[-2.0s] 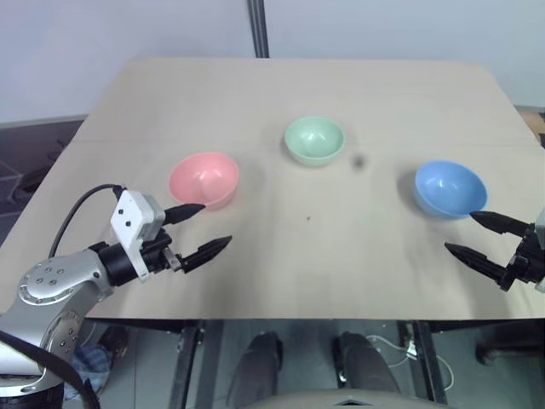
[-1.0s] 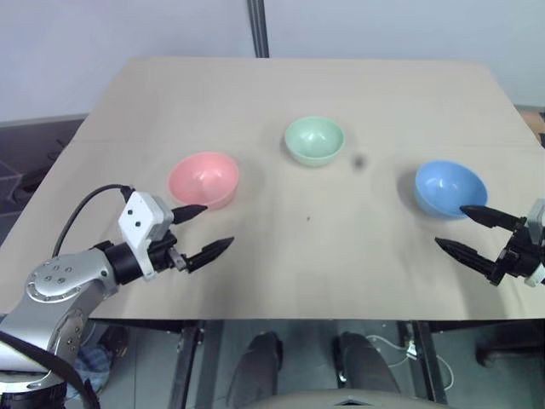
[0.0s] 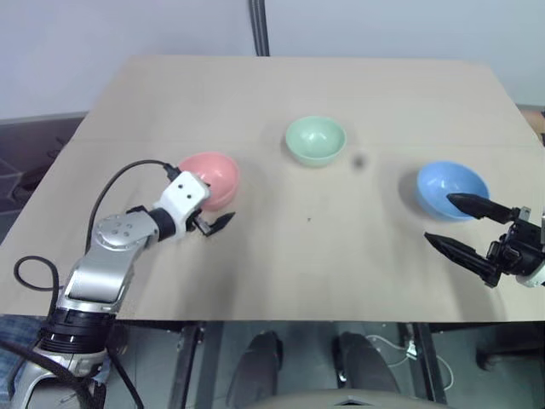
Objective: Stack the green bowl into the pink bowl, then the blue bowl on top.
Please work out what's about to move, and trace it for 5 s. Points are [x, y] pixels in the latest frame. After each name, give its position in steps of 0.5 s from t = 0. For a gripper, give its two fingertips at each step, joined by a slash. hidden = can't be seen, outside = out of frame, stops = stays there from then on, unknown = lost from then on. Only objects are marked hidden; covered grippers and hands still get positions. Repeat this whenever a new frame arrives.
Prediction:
pink bowl: [204, 181] [199, 178] [289, 197] [308, 218] [307, 221] [307, 221] [307, 221] [301, 221] stops
green bowl: [315, 141] [315, 141] [315, 141] [315, 141] [315, 141] [315, 141] [315, 141] [307, 141] [304, 136] [312, 130] [310, 123]
blue bowl: [452, 190] [452, 190] [452, 190] [452, 190] [450, 189] [450, 189] [450, 189] [444, 187] [445, 181] stops
left gripper: [209, 185]/[235, 213] [215, 191]/[227, 197] [291, 220]/[300, 230] [312, 231]/[310, 256] [270, 194]/[273, 235] [176, 159]/[200, 190] [186, 177]/[205, 211] [190, 181]/[207, 216] [199, 181]/[215, 217] [198, 178]/[215, 216] [201, 174]/[216, 211]
right gripper: [446, 196]/[424, 233] [449, 200]/[425, 237] [451, 194]/[427, 231] [453, 196]/[427, 231] [449, 193]/[424, 228] [438, 186]/[416, 223] [429, 180]/[410, 217] [376, 141]/[353, 177] [306, 141]/[295, 169] [301, 154]/[294, 163] [307, 156]/[301, 162]

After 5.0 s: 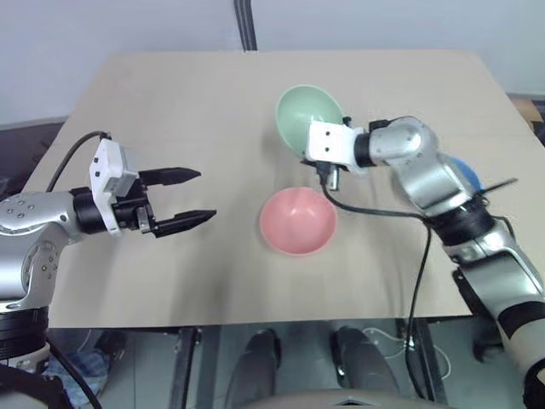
green bowl: [310, 123] [319, 193] [307, 207] [303, 215] stops
blue bowl: [445, 181] [445, 181] [447, 183] [448, 184] [450, 185] [442, 181] [431, 170] [342, 151] [304, 171] [301, 208] [302, 210]
left gripper: [201, 174]/[216, 211] [221, 172]/[232, 212] [225, 170]/[235, 211] [236, 163]/[244, 205] [259, 155]/[263, 200] [265, 156]/[268, 200] [264, 157]/[267, 200] [263, 158]/[267, 201] [263, 161]/[267, 204] [258, 164]/[262, 206] [250, 166]/[255, 208]
right gripper: [307, 156]/[301, 162] [324, 228]/[324, 239] [312, 209]/[322, 249] [357, 168]/[357, 213] [407, 172]/[395, 200] [423, 186]/[409, 201] [409, 189]/[401, 196] [332, 169]/[319, 179] [298, 182]/[283, 197] [318, 186]/[306, 211] [365, 190]/[358, 213]

